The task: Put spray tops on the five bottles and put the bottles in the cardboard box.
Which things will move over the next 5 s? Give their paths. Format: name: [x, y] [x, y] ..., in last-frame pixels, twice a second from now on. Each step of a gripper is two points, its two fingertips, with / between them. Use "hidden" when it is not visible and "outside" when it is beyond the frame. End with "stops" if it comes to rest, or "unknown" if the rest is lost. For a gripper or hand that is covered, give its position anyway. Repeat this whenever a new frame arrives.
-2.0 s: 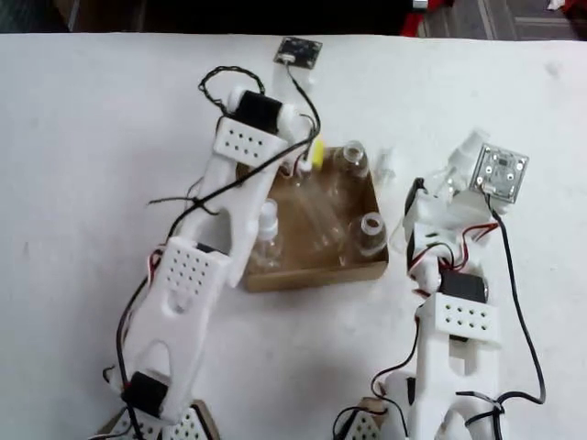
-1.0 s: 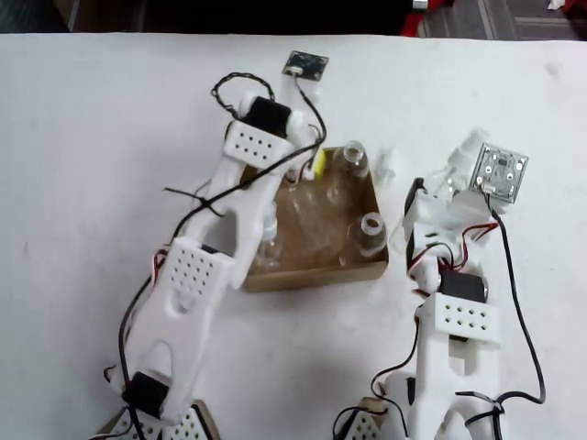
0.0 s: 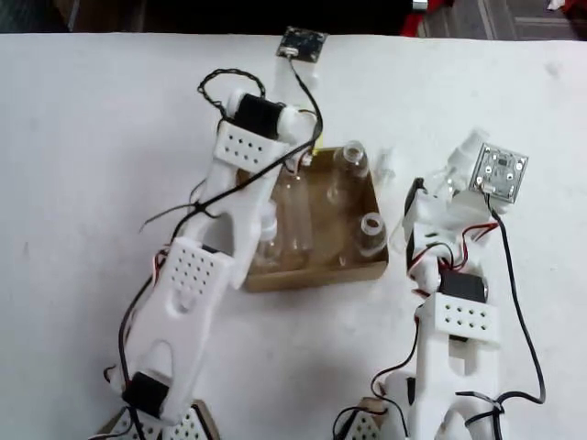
clear open bottle: [296, 210] [296, 210] [294, 212] [290, 206] [275, 152] [185, 116] [170, 141] [178, 179] [179, 188] [173, 193] [172, 194]
clear bottle with spray top: [266, 240] [265, 240] [273, 231] [268, 224] [274, 214] stops
clear bottle with spray top: [440, 191] [440, 191] [440, 191] [440, 191] [440, 191] [440, 191] [446, 207] [454, 227] [451, 233] stops
left gripper: [315, 156]/[285, 152] [318, 175]/[280, 172] [316, 179]/[283, 178] [299, 170]/[279, 168] [273, 109]/[255, 111] [170, 71]/[152, 80] [170, 101]/[143, 108] [199, 145]/[162, 149] [205, 154]/[166, 157] [176, 136]/[134, 144] [169, 136]/[128, 144]
right gripper: [419, 179]/[461, 183] [418, 180]/[460, 183] [418, 180]/[460, 183] [418, 180]/[460, 183] [418, 180]/[460, 183] [418, 180]/[460, 183] [428, 191]/[468, 194] [441, 204]/[478, 208] [450, 173]/[488, 177] [309, 122]/[346, 116] [270, 121]/[301, 112]

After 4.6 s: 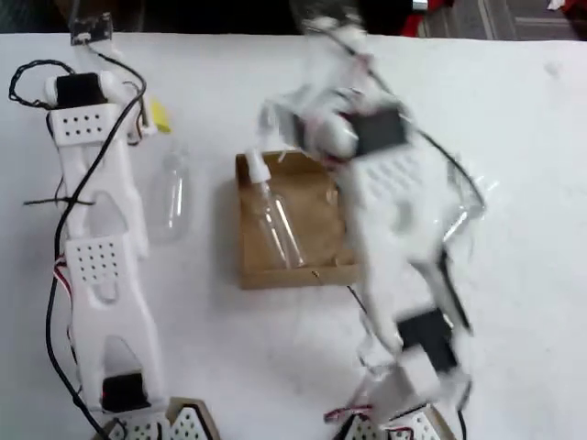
clear open bottle: [348, 174] [348, 175] [348, 175] [339, 177] [318, 175] [305, 174] hidden hidden [305, 174] [308, 175] hidden
white spray top: [274, 124] hidden hidden hidden hidden hidden [188, 145] stops
left gripper: [169, 132]/[127, 140] [170, 137]/[128, 145] [170, 142]/[129, 149] [171, 143]/[129, 150] [130, 141]/[90, 154] [117, 150]/[78, 165] [137, 166]/[100, 177] stops
right gripper: [273, 112]/[310, 103] [269, 123]/[298, 115] [264, 133]/[287, 127] [235, 138]/[250, 131] [198, 150]/[213, 141] [204, 156]/[220, 143] [250, 171]/[262, 150] [257, 197]/[260, 170] [260, 194]/[263, 168] [263, 188]/[265, 167] [286, 168]/[293, 152]

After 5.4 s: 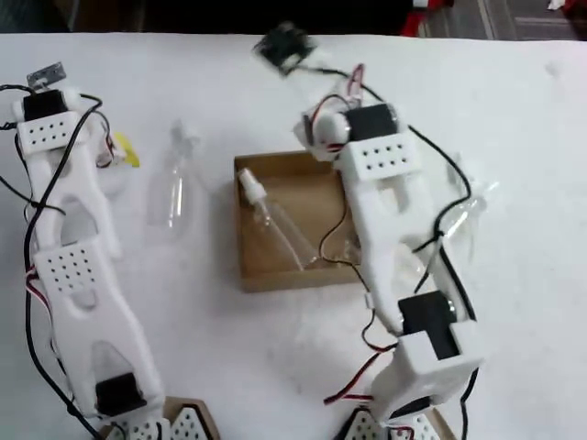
clear open bottle: hidden [343, 158] [347, 160] [349, 162] [350, 163] [349, 167] [347, 171] stops
right gripper: [315, 145]/[328, 131] [311, 113]/[337, 105] [325, 120]/[349, 116] [333, 122]/[355, 120] [337, 121]/[359, 121] [337, 126]/[359, 126] [340, 125]/[369, 127] [338, 124]/[378, 126] [305, 148]/[339, 143] [272, 173]/[301, 160] [246, 193]/[270, 175]

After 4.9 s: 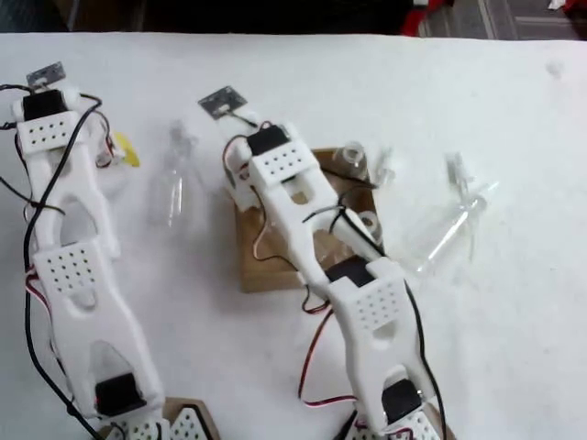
clear bottle with spray top: [283, 220] [283, 220] [281, 220] [275, 218] [266, 215] [258, 211] [254, 220] [255, 229] [265, 233] [271, 233] [272, 233]
clear open bottle: [347, 174] [344, 173] [338, 172] stops
clear open bottle: [360, 239] [359, 239] [356, 236] [352, 235] [351, 235] [350, 235] [349, 235] [349, 235] [349, 235] [349, 235] hidden
cardboard box: [308, 218] [307, 219] [303, 218] [298, 217] stops
right gripper: [246, 192]/[271, 174] [246, 195]/[267, 180] [244, 197]/[260, 184] [239, 191]/[256, 179] [235, 180]/[252, 169] [232, 170]/[249, 159] [231, 181]/[248, 170] [236, 198]/[253, 187] [249, 210]/[267, 199] [257, 211]/[278, 196] [273, 194]/[303, 180]

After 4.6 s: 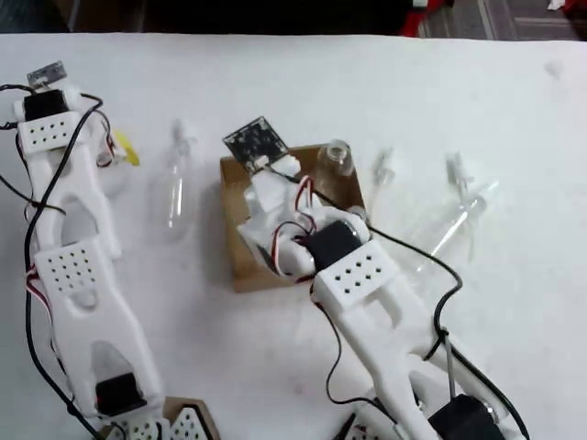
left gripper: [138, 166]/[101, 177] [143, 168]/[105, 178] [149, 170]/[110, 179] [183, 162]/[143, 166] [197, 125]/[156, 130] [196, 139]/[162, 143] [193, 149]/[165, 152] [187, 141]/[162, 145] [186, 119]/[150, 126] [176, 156]/[148, 160] [172, 155]/[150, 159]
right gripper: [258, 211]/[280, 195] [277, 189]/[309, 176] [296, 167]/[339, 156] [405, 181]/[449, 183] [419, 207]/[460, 210] [415, 214]/[456, 216] [415, 214]/[455, 217] stops

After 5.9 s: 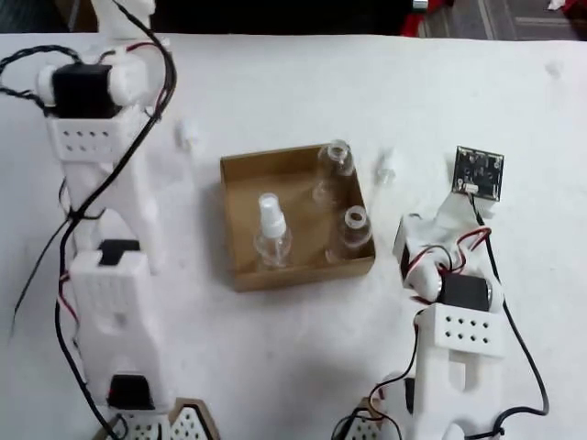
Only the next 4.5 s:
clear open bottle: [133, 174] [99, 222] [65, 270] [50, 291] [89, 278] [130, 247] [151, 242] [155, 248] [157, 254] [172, 257]
left gripper: [147, 119]/[126, 125] [100, 183]/[85, 177] [54, 247]/[44, 229] [15, 288]/[8, 262] [74, 326]/[59, 289] [158, 285]/[131, 256] [158, 225]/[141, 207] [157, 236]/[147, 215] [162, 266]/[157, 238] [173, 274]/[177, 246]
right gripper: [411, 215]/[450, 218] [410, 217]/[448, 219] [409, 218]/[447, 220] [407, 218]/[444, 219] [403, 217]/[441, 218] stops

